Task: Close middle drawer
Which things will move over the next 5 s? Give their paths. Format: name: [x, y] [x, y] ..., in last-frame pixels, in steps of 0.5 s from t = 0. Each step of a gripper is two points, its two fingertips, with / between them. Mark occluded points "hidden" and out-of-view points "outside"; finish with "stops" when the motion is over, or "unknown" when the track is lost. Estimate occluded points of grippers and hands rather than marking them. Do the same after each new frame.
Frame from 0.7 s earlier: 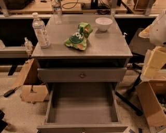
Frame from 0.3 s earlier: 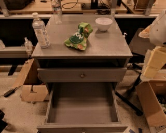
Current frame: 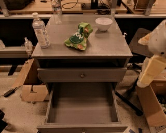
gray wooden drawer with knob: [82, 107] [82, 107] [82, 107] [82, 107] [82, 107] [82, 107] [82, 107] [82, 107] [82, 107] [83, 105] [83, 103]
robot gripper: [139, 42]/[139, 85] [136, 69]/[132, 104] [127, 104]/[123, 117] [124, 112]/[123, 117] [121, 118]/[120, 120] [116, 126]/[116, 128] [111, 132]/[111, 132] [105, 132]/[105, 132] [102, 132]/[101, 132] [100, 132]/[100, 132] [100, 130]/[100, 132]

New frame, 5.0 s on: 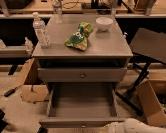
gray wooden drawer with knob: [83, 103] [82, 99] [82, 96] [82, 95] [82, 93] [82, 92] [82, 91] stops
robot gripper: [100, 130]/[100, 132] [98, 123]/[97, 125] [95, 116]/[95, 118] [95, 114]/[95, 116] [95, 112]/[95, 114] [95, 111]/[95, 113] [95, 110]/[94, 112] [95, 109]/[93, 116] [96, 107]/[92, 119] [96, 106]/[91, 119] [95, 109]/[92, 115]

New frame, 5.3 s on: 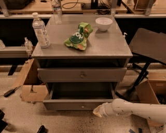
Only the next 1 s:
robot gripper: [94, 111]/[93, 112] [93, 108]/[93, 110] [93, 105]/[92, 107]

